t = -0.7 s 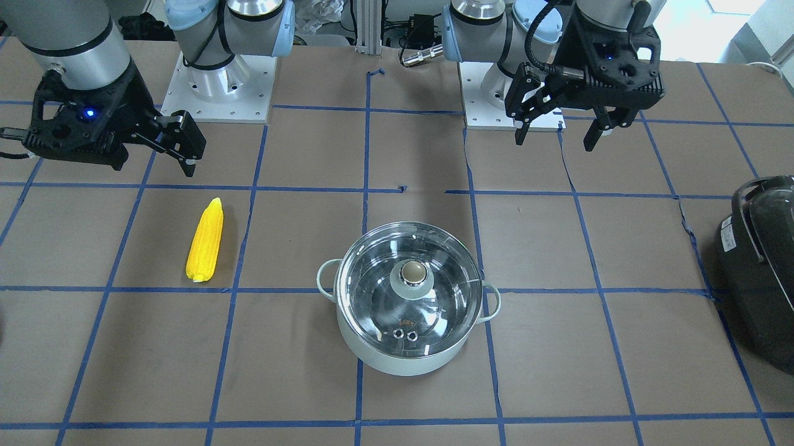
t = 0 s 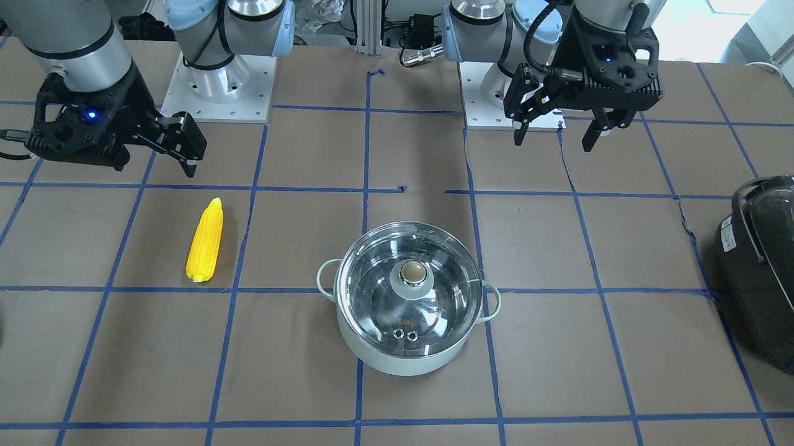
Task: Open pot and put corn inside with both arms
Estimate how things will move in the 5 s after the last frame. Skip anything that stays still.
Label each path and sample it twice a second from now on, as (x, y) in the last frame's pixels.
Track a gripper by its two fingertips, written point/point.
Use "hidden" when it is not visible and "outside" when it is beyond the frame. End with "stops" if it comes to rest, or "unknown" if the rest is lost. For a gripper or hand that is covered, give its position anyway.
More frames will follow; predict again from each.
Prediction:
yellow corn cob: (205, 240) (205, 240) (205, 240) (205, 240) (205, 240) (205, 240) (205, 240) (203, 241) (197, 245) (191, 248) (218, 252)
glass pot lid: (409, 286) (409, 286) (409, 286) (409, 286) (409, 286) (409, 286) (409, 286) (415, 284) (439, 276) (462, 267) (544, 267)
robot's left gripper: (581, 149)/(519, 143) (579, 150)/(517, 144) (579, 149)/(517, 144) (580, 150)/(518, 145) (536, 185)/(476, 186) (458, 250)/(405, 251) (435, 279)/(386, 282) (431, 279)/(387, 281) (426, 276)/(398, 277) (458, 254)/(427, 256) (575, 259)/(547, 263)
robot's right gripper: (191, 173)/(126, 166) (192, 173)/(126, 166) (194, 173)/(128, 167) (193, 173)/(127, 167) (196, 181)/(134, 175) (211, 211)/(156, 208) (215, 223)/(167, 221) (228, 232)/(183, 230) (228, 240)/(190, 238) (211, 244)/(191, 243) (211, 255)/(186, 250)

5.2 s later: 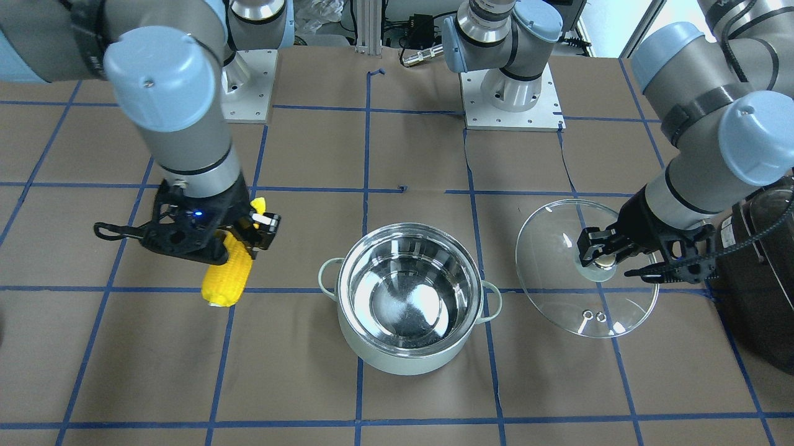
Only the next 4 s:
yellow corn cob: (234, 254) (349, 277) (402, 291) (409, 298) stops
glass pot lid: (587, 268) (603, 274) (611, 277) (613, 280) (608, 284) stops
robot's left gripper: (606, 260)/(580, 262) (628, 267)/(605, 269) (633, 273)/(611, 275) (632, 274)/(610, 276) (639, 272)/(604, 276) (638, 265)/(594, 271) (594, 218)/(538, 225) (583, 171)/(520, 173) (576, 165)/(513, 163)
robot's right gripper: (252, 255)/(226, 249) (370, 275)/(350, 274) (415, 281)/(397, 282) (435, 278)/(388, 280) (383, 280)/(323, 278) (249, 261)/(185, 253) (195, 201)/(130, 198) (188, 166)/(122, 165) (194, 160)/(129, 160)

